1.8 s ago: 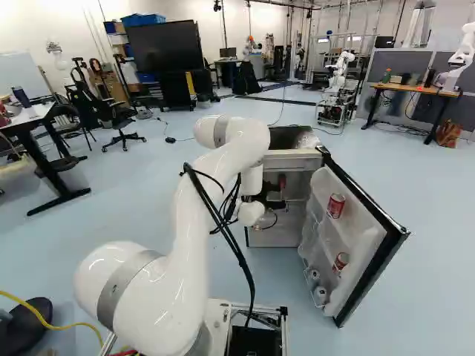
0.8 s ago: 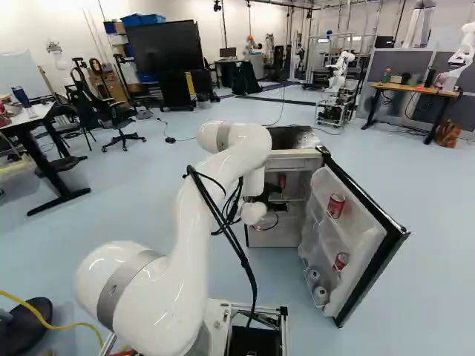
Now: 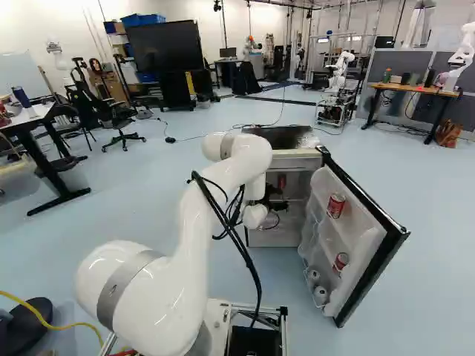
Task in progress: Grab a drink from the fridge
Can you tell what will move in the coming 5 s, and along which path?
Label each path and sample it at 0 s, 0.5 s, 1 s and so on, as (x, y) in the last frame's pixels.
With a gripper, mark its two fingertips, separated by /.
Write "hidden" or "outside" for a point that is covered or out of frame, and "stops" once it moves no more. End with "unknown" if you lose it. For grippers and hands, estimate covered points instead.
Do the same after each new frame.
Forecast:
robot's right gripper: (266, 195)/(286, 201) (266, 191)/(287, 197) (270, 190)/(290, 195) (272, 188)/(292, 194) (273, 187)/(294, 191) (276, 185)/(296, 189) (276, 184)/(296, 188) (276, 184)/(295, 187) (276, 183)/(295, 186) (276, 181)/(296, 184) (282, 181)/(289, 182)

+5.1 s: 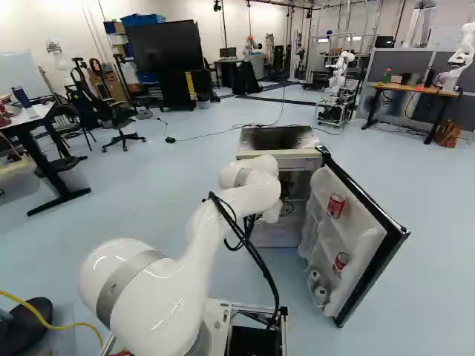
robot's right gripper: (284, 181)/(287, 182) (285, 181)/(286, 181) (285, 181)/(286, 181) (280, 181)/(291, 182) (275, 181)/(295, 184) (275, 182)/(295, 185) (274, 184)/(294, 188) (273, 187)/(294, 190) (272, 189)/(293, 193) (268, 189)/(289, 193) (265, 190)/(287, 193)

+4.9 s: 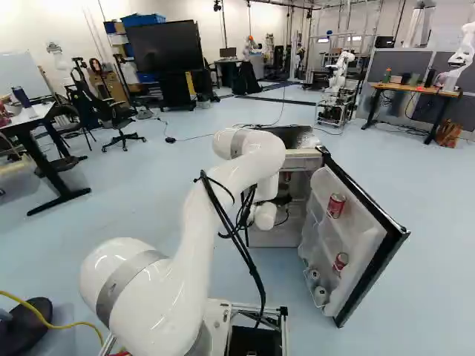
robot's right gripper: (266, 190)/(288, 193) (263, 190)/(285, 193) (260, 191)/(282, 193) (259, 191)/(282, 193) (258, 190)/(281, 190) (258, 189)/(280, 188) (255, 187)/(277, 184) (255, 185)/(276, 181) stops

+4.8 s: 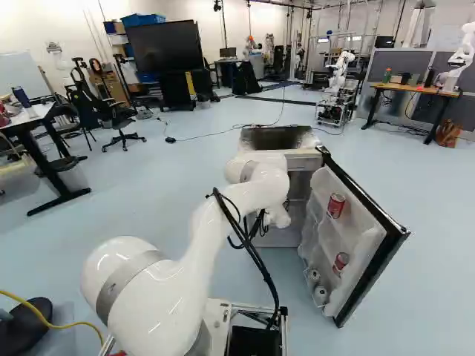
robot's right gripper: (253, 184)/(273, 178) (254, 185)/(273, 179) (257, 182)/(268, 179) (259, 180)/(266, 178) (259, 180)/(266, 178) (259, 185)/(266, 183) (259, 190)/(266, 189) (258, 193)/(266, 192) (258, 194)/(267, 194) (260, 194)/(270, 195) (256, 192)/(265, 193)

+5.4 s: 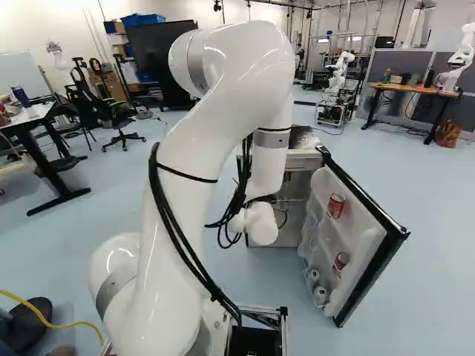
robot's right gripper: (256, 186)/(265, 187) (257, 179)/(267, 179) (260, 172)/(271, 173) (267, 165)/(277, 166) (267, 158)/(278, 158) (267, 147)/(278, 147) (267, 139)/(277, 138) (267, 136)/(277, 134) stops

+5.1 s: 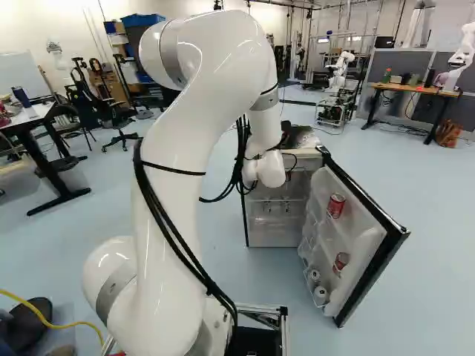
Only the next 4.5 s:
robot's right gripper: (263, 135)/(281, 132) (260, 137)/(288, 133) (270, 135)/(300, 132) (284, 142)/(316, 141) (301, 144)/(335, 144) (321, 148)/(358, 152) (342, 154)/(381, 164) (359, 160)/(398, 177) (368, 166)/(403, 188) (366, 176)/(394, 203)

